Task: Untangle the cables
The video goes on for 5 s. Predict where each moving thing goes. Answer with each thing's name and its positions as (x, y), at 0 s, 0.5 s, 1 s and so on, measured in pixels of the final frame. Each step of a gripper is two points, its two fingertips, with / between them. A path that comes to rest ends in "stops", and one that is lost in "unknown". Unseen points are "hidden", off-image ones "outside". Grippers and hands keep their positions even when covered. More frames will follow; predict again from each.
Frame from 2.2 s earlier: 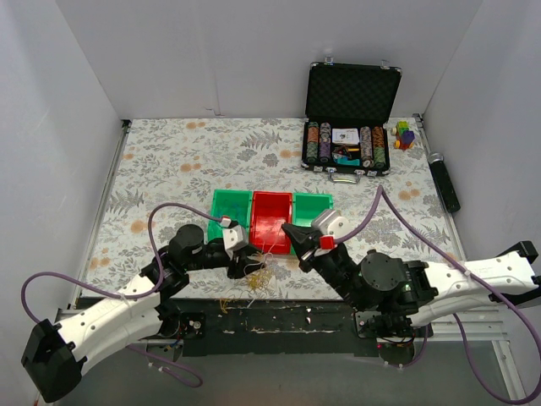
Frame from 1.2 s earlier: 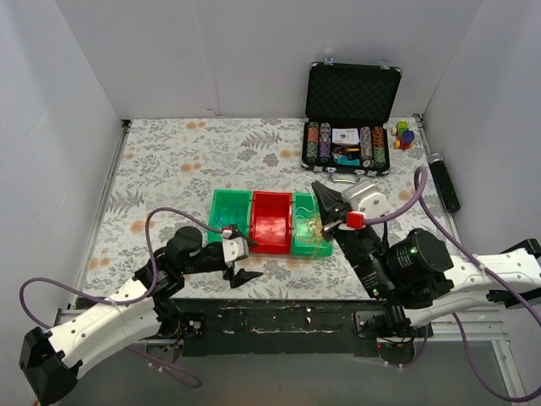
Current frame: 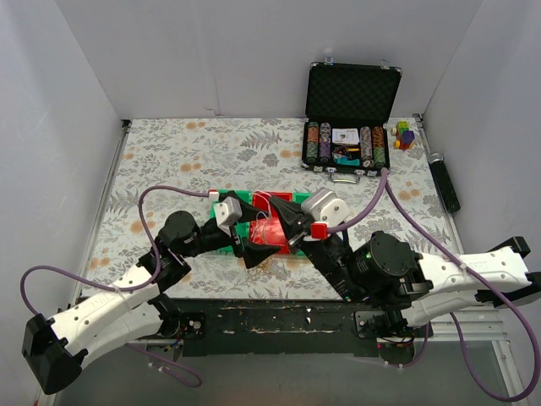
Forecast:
white cable: (264, 225) (269, 218) (282, 215) (300, 291) (306, 332) (306, 332) (305, 332) (303, 331) (300, 329) (304, 321) (312, 319)
yellow cable: (263, 264) (268, 263) (268, 258) (262, 286) (260, 303) (261, 303) (261, 303) (260, 304) (259, 303) (268, 296) (283, 280)
robot's left gripper: (270, 215)/(281, 248) (276, 249)/(276, 255) (273, 253)/(273, 262) (262, 274)/(261, 288) (261, 270)/(260, 293) (260, 293)/(257, 304) (266, 290)/(257, 314) (264, 295)/(262, 303) (264, 294)/(263, 298) (267, 282)/(267, 284) (258, 265)/(257, 295)
robot's right gripper: (270, 196)/(270, 196) (278, 187)/(278, 187) (302, 163)/(302, 163) (344, 132)/(344, 132) (301, 212)/(312, 205) (284, 292)/(294, 283) (287, 316)/(298, 305) (283, 329)/(291, 317) (276, 316)/(280, 311) (286, 295)/(286, 295) (299, 285)/(299, 285)

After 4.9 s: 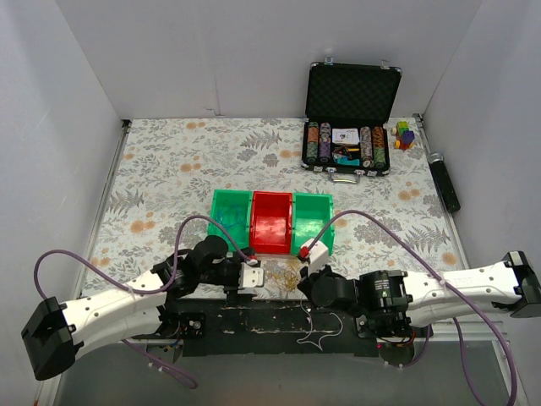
white cable: (313, 318) (308, 323) (299, 325) (298, 324) (296, 323) (296, 321) (300, 318) (305, 310) (294, 310) (291, 307) (287, 303)
yellow cable: (286, 278) (269, 293) (252, 302) (254, 299) (257, 296) (260, 290) (267, 292) (290, 305) (276, 310) (278, 307) (272, 305)
robot's left gripper: (258, 266)/(256, 295) (272, 271)/(265, 302) (269, 288)/(268, 291) (270, 286)/(269, 289) (273, 280)/(272, 283) (275, 274)/(275, 276) (271, 273)/(269, 282) (268, 261)/(266, 293) (281, 238)/(284, 269) (270, 249)/(273, 281) (272, 269)/(267, 303)
robot's right gripper: (299, 284)/(299, 284) (279, 295)/(279, 295) (271, 296)/(273, 293) (279, 297)/(280, 296) (273, 302)/(282, 291) (275, 295)/(281, 289) (294, 283)/(294, 283) (295, 272)/(295, 272) (282, 273)/(282, 273) stops

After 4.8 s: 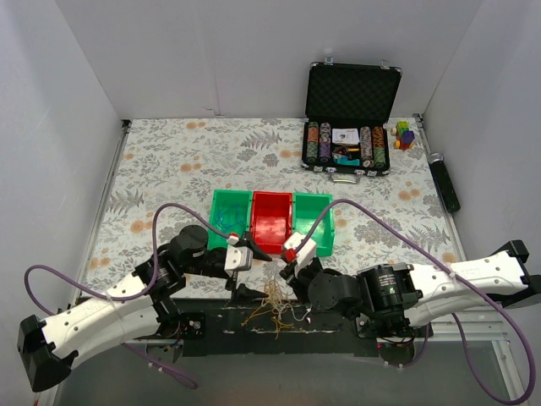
white cable: (287, 304) (287, 301) (287, 298) (281, 291) (274, 274) (290, 240) (305, 212) (346, 170) (384, 143) (360, 172) (316, 217)
yellow cable: (271, 307) (273, 303) (274, 299) (271, 281) (265, 278) (277, 270) (281, 251) (291, 241) (300, 224) (299, 236) (294, 259)
robot's left gripper: (271, 261)/(269, 295) (281, 259)/(279, 289) (284, 264)/(284, 273) (281, 256)/(282, 263) (277, 260)/(278, 268) (274, 267)/(275, 276) (269, 276)/(269, 279) (245, 285)/(244, 287) (242, 283)/(242, 284) (249, 268)/(242, 298) (262, 249)/(260, 289)
robot's right gripper: (281, 271)/(281, 271) (279, 271)/(279, 271) (278, 266)/(278, 266) (270, 260)/(270, 260) (279, 245)/(279, 245) (302, 201)/(302, 201) (323, 169)/(323, 169) (368, 125)/(368, 125) (424, 74)/(424, 74) (401, 106)/(401, 106) (325, 179)/(325, 179)

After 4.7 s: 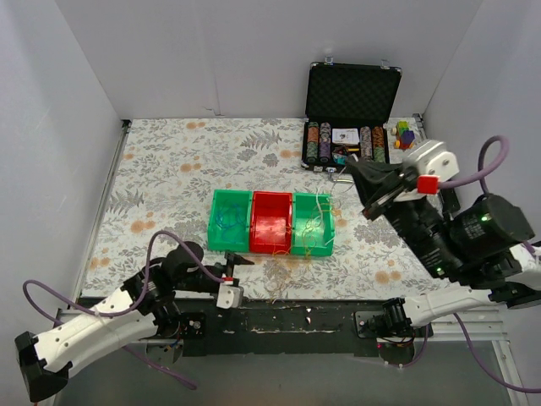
white cable: (325, 206) (309, 227) (299, 239) (299, 239) (307, 233) (325, 221) (343, 209) (335, 234) (324, 249) (312, 255) (305, 265)
yellow cable: (294, 252) (294, 266) (294, 274) (294, 274) (295, 272) (296, 269) (297, 267) (310, 278) (315, 284) (313, 285) (311, 287)
robot's left gripper: (253, 264)/(248, 299) (272, 237)/(274, 276) (290, 226)/(294, 253) (297, 247)/(297, 250) (282, 266)/(282, 269) (271, 285)/(271, 288) (264, 296)/(263, 298) (272, 272)/(259, 308) (278, 221)/(282, 265) (287, 224)/(291, 251) (296, 226)/(296, 267)
robot's right gripper: (348, 156)/(348, 156) (316, 190)/(316, 190) (306, 203)/(306, 203) (302, 207)/(302, 207) (332, 185)/(332, 185) (364, 166)/(364, 166) (379, 162)/(379, 162) (349, 183)/(349, 183) (323, 208)/(323, 208) (310, 220)/(310, 220) (291, 232)/(291, 232)

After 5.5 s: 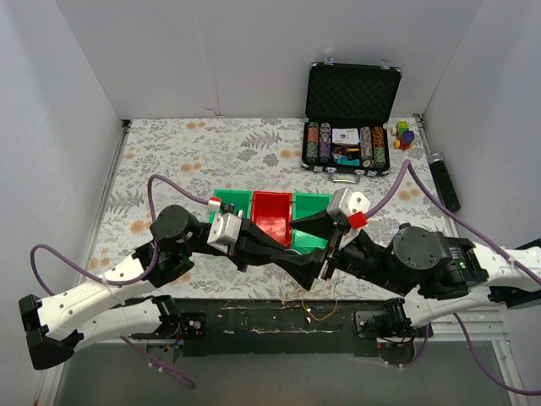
white cable: (307, 271) (305, 258) (300, 255) (286, 251) (288, 252) (286, 252) (289, 248) (301, 246) (308, 246) (308, 248) (311, 249)
yellow cable: (311, 288) (310, 284) (307, 282) (307, 285) (307, 284) (305, 283) (304, 278) (311, 289) (324, 293) stops
robot's left gripper: (297, 253)/(296, 256) (292, 239)/(292, 242) (290, 231)/(290, 234) (288, 228)/(289, 231) (288, 228)/(288, 231) (287, 227)/(287, 230) (287, 226)/(287, 229) (287, 227)/(288, 229) (289, 229)/(289, 231) (286, 234)/(286, 236) (285, 236)/(285, 239)
robot's right gripper: (271, 256)/(288, 223) (306, 240)/(325, 216) (310, 250)/(326, 231) (293, 251)/(297, 245) (293, 244)/(297, 239) (287, 238)/(294, 232) (295, 224)/(295, 224) (331, 220)/(331, 220) (336, 229)/(336, 229) (336, 234)/(336, 234) (347, 232)/(347, 232)

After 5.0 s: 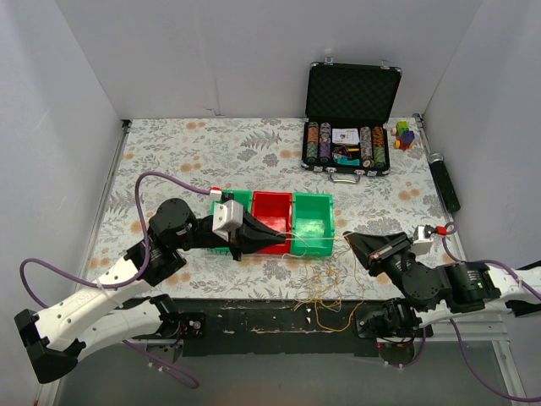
white cable: (311, 250) (310, 243) (295, 248) (283, 251) (283, 251) (281, 249) (286, 241) (297, 238) (284, 236) (261, 244) (262, 249)
yellow cable: (328, 293) (327, 283) (319, 285) (311, 288) (309, 288) (305, 287) (306, 277) (313, 273) (298, 277) (268, 286) (268, 286)
robot's left gripper: (285, 236)/(285, 239) (280, 232)/(281, 235) (275, 232)/(275, 235) (272, 231)/(272, 234) (272, 230)/(272, 233) (271, 228)/(271, 231) (271, 226)/(271, 229) (273, 225)/(273, 228) (262, 194)/(262, 198) (262, 201)/(262, 204) (262, 205)/(262, 208)
robot's right gripper: (347, 232)/(347, 232) (345, 218)/(345, 218) (316, 225)/(328, 221) (298, 226)/(311, 218) (293, 224)/(305, 216) (294, 218)/(294, 217) (328, 207)/(328, 207) (337, 213)/(337, 213) (335, 221)/(349, 218) (305, 234)/(320, 228) (271, 244)/(294, 227)

